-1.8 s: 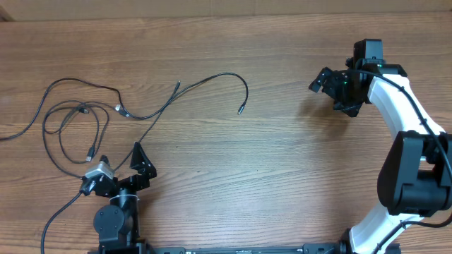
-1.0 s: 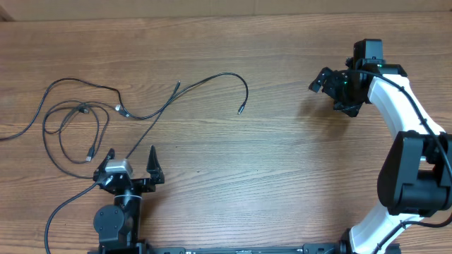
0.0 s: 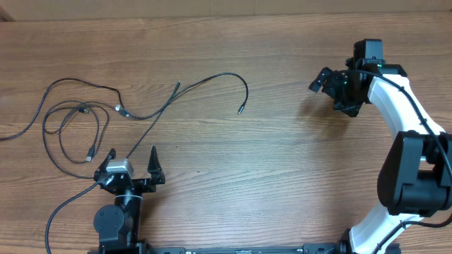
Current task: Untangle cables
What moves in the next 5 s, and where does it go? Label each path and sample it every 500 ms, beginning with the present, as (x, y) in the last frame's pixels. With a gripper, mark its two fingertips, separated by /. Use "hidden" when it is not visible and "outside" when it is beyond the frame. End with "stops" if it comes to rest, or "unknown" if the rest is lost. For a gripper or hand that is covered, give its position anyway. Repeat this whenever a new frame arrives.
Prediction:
robot's right gripper: (312, 88)/(337, 105) (312, 88)/(337, 105) (331, 58)/(360, 76) (359, 55)/(393, 70) (352, 61)/(384, 77) (336, 131)/(367, 143) (330, 159)/(359, 168) (319, 171)/(346, 182) (317, 174)/(343, 185) (318, 169)/(345, 178) (326, 146)/(354, 148)

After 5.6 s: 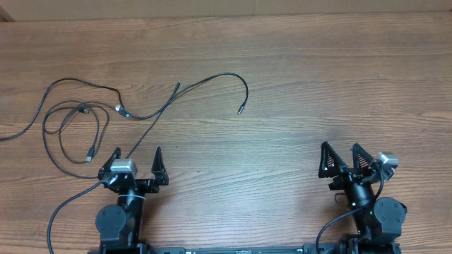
robot's right gripper: (325, 143)/(353, 145) (327, 141)/(355, 141) (326, 141)/(354, 141) (315, 145)/(342, 141) (315, 145)/(342, 141) (313, 147)/(347, 139) (314, 146)/(351, 138) stops

